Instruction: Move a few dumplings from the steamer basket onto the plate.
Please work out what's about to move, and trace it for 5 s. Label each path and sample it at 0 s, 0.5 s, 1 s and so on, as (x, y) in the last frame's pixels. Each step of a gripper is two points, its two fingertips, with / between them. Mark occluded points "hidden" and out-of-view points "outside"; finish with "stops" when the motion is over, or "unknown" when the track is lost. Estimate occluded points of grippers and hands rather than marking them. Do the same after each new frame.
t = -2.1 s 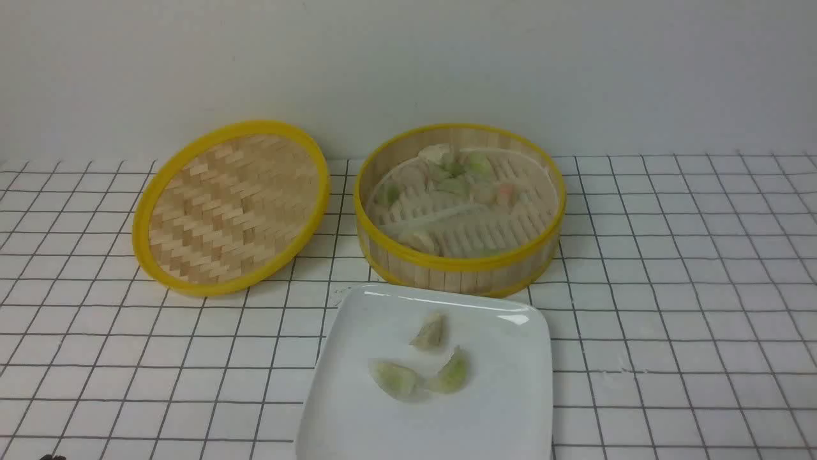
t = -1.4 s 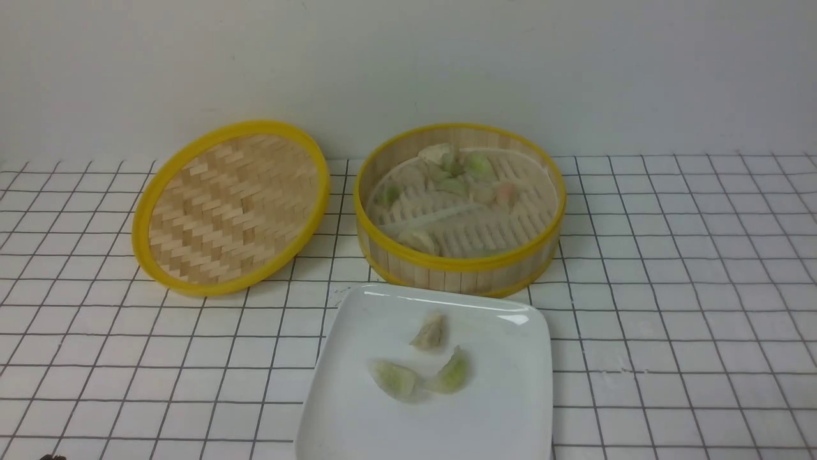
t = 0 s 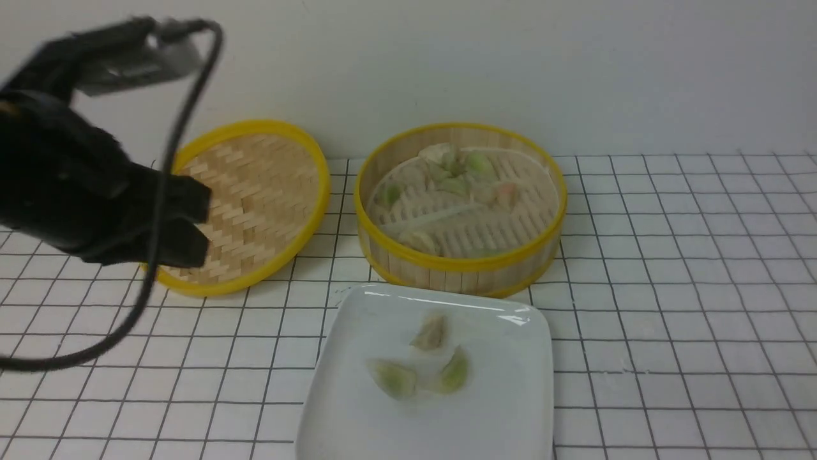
white dumpling: (419, 243) (419, 243) (419, 243) (406, 242) (394, 242) (382, 241) (384, 316) (400, 332) (406, 339) stops
robot's left gripper: (200, 253)/(200, 253) (383, 180)/(383, 180) (419, 195)/(441, 207) (402, 229)/(439, 253) (404, 207)/(434, 225) (371, 221)/(407, 240) (384, 310)/(416, 330) (376, 278)/(404, 293) (321, 187)/(321, 187) (276, 188)/(276, 188) (274, 187)/(274, 187)
robot's right gripper: outside outside outside outside outside outside outside (706, 218)/(706, 218) (552, 146)/(558, 145) (497, 188)/(528, 175) (500, 202)/(522, 190)

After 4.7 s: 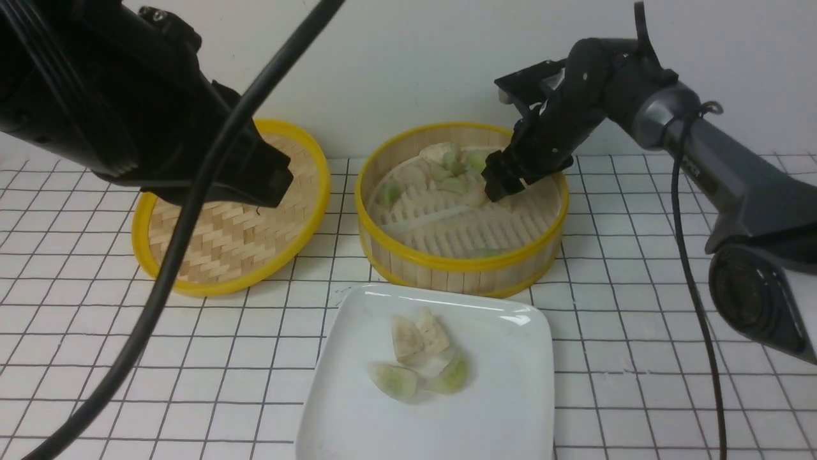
pink dumpling: (507, 195) hidden hidden (509, 327) (518, 359) (524, 387) (520, 398) (516, 409) stops
pale pink dumpling: (477, 194) (475, 195) (472, 195) (472, 195) (472, 195) (472, 195) hidden hidden (506, 350) (499, 365) (512, 377)
robot's right gripper: (493, 194)/(524, 179) (506, 199)/(516, 194) (520, 101)/(534, 97) (490, 356)/(504, 348) (462, 331)/(502, 308) (470, 176)/(510, 162) (473, 200)/(490, 194) (482, 142)/(499, 137) (493, 354)/(511, 345) (475, 339)/(515, 322) (706, 154)/(706, 154)

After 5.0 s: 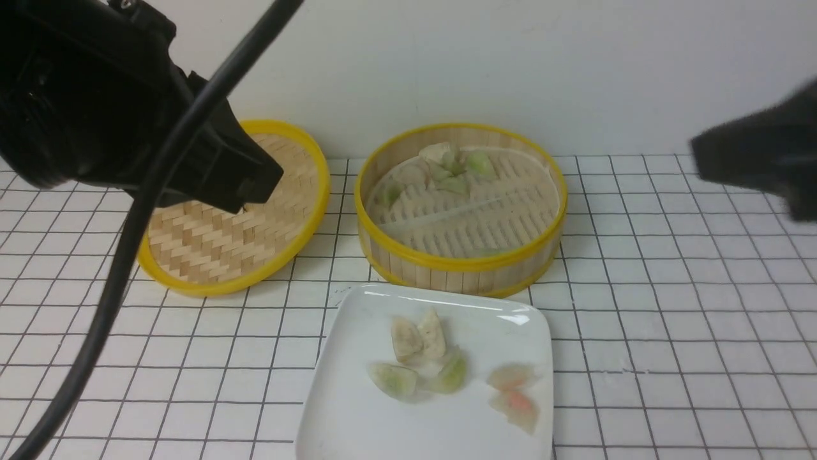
robot's left gripper: (263, 180)/(263, 180) (263, 180)/(263, 180) (168, 194)/(168, 194) (10, 297)/(10, 297) (3, 304)/(3, 304) (49, 455)/(49, 455) outside stops
robot's right gripper: (706, 154)/(706, 154) outside outside outside outside outside outside outside outside outside outside

